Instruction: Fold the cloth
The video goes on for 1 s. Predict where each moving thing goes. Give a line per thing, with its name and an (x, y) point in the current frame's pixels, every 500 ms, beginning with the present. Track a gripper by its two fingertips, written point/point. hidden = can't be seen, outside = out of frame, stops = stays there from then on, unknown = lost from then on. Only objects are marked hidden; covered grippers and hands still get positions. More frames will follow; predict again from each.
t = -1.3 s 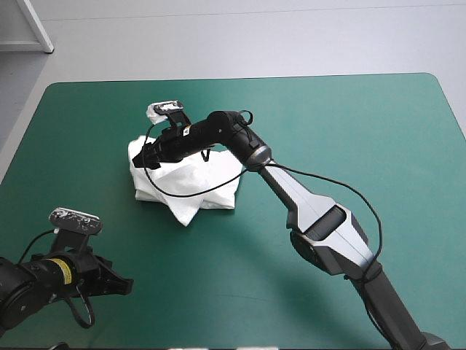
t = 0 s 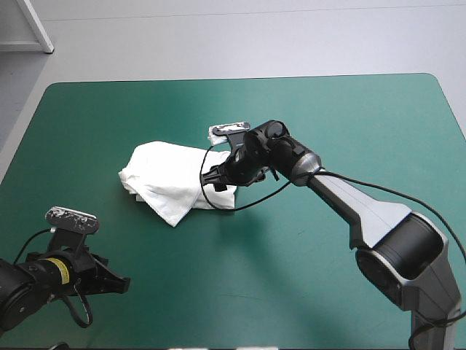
white cloth: (178, 179) (179, 180) (197, 182)
right gripper: (203, 181)/(217, 190) (201, 183)/(217, 192) (217, 176)/(220, 178)

